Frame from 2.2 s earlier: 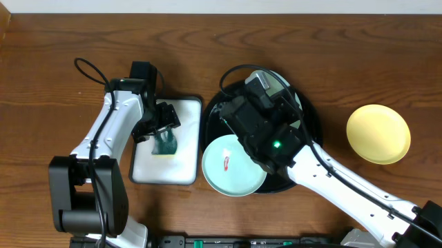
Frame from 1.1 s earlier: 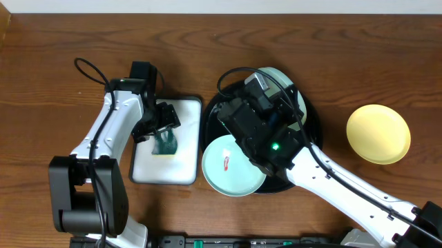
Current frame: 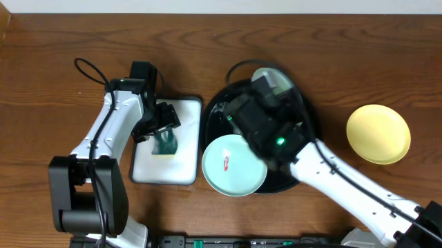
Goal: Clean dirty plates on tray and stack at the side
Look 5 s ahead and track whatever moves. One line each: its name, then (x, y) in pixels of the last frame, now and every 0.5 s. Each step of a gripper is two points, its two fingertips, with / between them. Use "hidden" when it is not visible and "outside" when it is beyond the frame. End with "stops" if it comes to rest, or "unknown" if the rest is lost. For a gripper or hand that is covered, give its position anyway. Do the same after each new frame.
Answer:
pale green plate: (276, 101) (320, 98) (378, 121) (378, 132) stops
pale green plate: (234, 165) (234, 165) (234, 165) (234, 165) (235, 168) (237, 174) (257, 139) (266, 130) stops
robot's left gripper: (153, 134)/(176, 124) (153, 134)/(176, 124) (153, 134)/(176, 124) (153, 134)/(176, 124) (153, 134)/(176, 124) (153, 134)/(176, 124) (153, 134)/(176, 124) (153, 134)/(176, 124) (153, 132)/(177, 123) (157, 129)/(180, 123) (163, 133)/(179, 131)
robot's right gripper: (296, 90)/(296, 90) (354, 101)/(354, 101) (408, 141)/(408, 141) (386, 115)/(399, 128) (284, 130)/(298, 129) (266, 170)/(267, 170) (284, 133)/(284, 133) (291, 123)/(297, 122) (294, 126)/(302, 126) (295, 126)/(295, 126) (295, 126)/(295, 126)

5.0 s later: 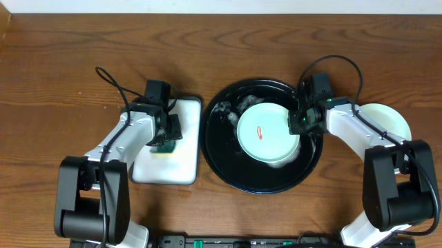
green and yellow sponge: (164, 137) (164, 138) (164, 138) (165, 138) (166, 130) (200, 119) (254, 125) (263, 125) (264, 129) (267, 135) (263, 134)
robot's left gripper: (163, 133)/(179, 131) (158, 129)/(179, 126) (160, 135)/(173, 133) (169, 135)/(171, 135) (168, 123)/(170, 123) (194, 114)/(196, 114) (266, 121)/(267, 121) (268, 125)/(269, 125) (245, 120)/(247, 120) (271, 128)/(273, 128) (246, 131)/(248, 130)

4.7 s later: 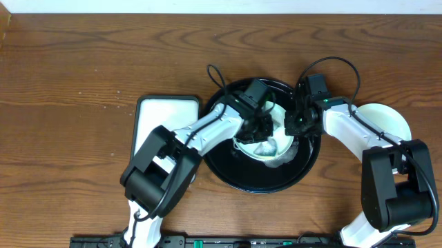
pale green plate: (263, 131) (262, 130) (260, 130) (260, 129) (260, 129) (261, 129) (262, 128) (273, 126) (283, 132) stops
green and yellow sponge: (266, 138) (261, 129) (257, 122) (263, 132) (243, 121) (231, 112) (191, 128) (166, 142) stops
robot's left gripper: (267, 138)/(269, 137) (242, 122)/(243, 122) (261, 117)/(262, 117) (268, 136)/(269, 136) (242, 121)/(243, 121) (221, 100)/(223, 101) (173, 105)/(175, 105) (156, 126)/(174, 123) (152, 127)/(178, 122) stops
robot's right gripper: (291, 128)/(291, 128) (289, 129)/(289, 129) (289, 129)/(289, 129) (289, 129)/(289, 129) (289, 129)/(289, 129) (289, 129)/(289, 129) (289, 129)/(289, 129) (299, 115)/(299, 115) (300, 117)/(300, 117) (310, 121)/(321, 124) (309, 128)/(315, 129)

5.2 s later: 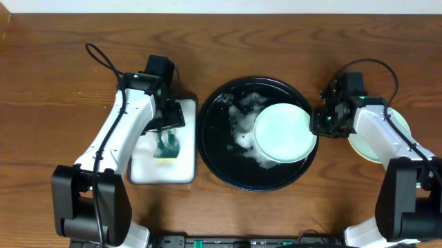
pale green plate: (285, 133) (285, 133) (285, 133) (284, 133) (276, 132) (274, 132) (274, 121) (274, 116) (273, 114) stops
robot's right gripper: (311, 128)/(317, 129) (306, 132)/(309, 132) (302, 127)/(306, 128) (311, 131)/(316, 132) (302, 128)/(305, 128) (300, 131)/(302, 131) (302, 125)/(302, 125) (305, 107)/(305, 107) (295, 103)/(295, 103) (293, 97)/(293, 97) (294, 95)/(294, 95)

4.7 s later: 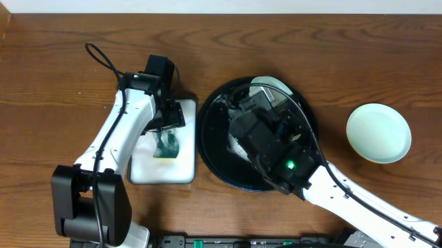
pale green plate: (272, 112) (274, 110) (275, 110) (276, 109) (301, 108) (363, 106) (384, 127) (379, 132) stops
robot's right gripper: (293, 97)/(293, 97) (294, 95)/(294, 95) (293, 94)/(293, 94) (295, 94)/(295, 94) (313, 106)/(313, 106) (398, 120)/(398, 120) (409, 148)/(410, 150) (386, 106)/(397, 116) (279, 121)/(299, 112) (267, 126)/(297, 110) (309, 126)/(351, 108)

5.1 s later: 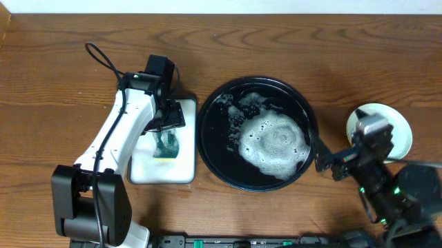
robot's left gripper: (152, 127)/(178, 122) (152, 127)/(178, 122) (152, 127)/(178, 122) (152, 127)/(178, 122) (154, 127)/(180, 121) (164, 119)/(193, 117) (120, 115)/(155, 105) (104, 144)/(136, 135) (113, 145)/(143, 136) stops
robot's right gripper: (311, 130)/(353, 113) (301, 149)/(338, 137) stops

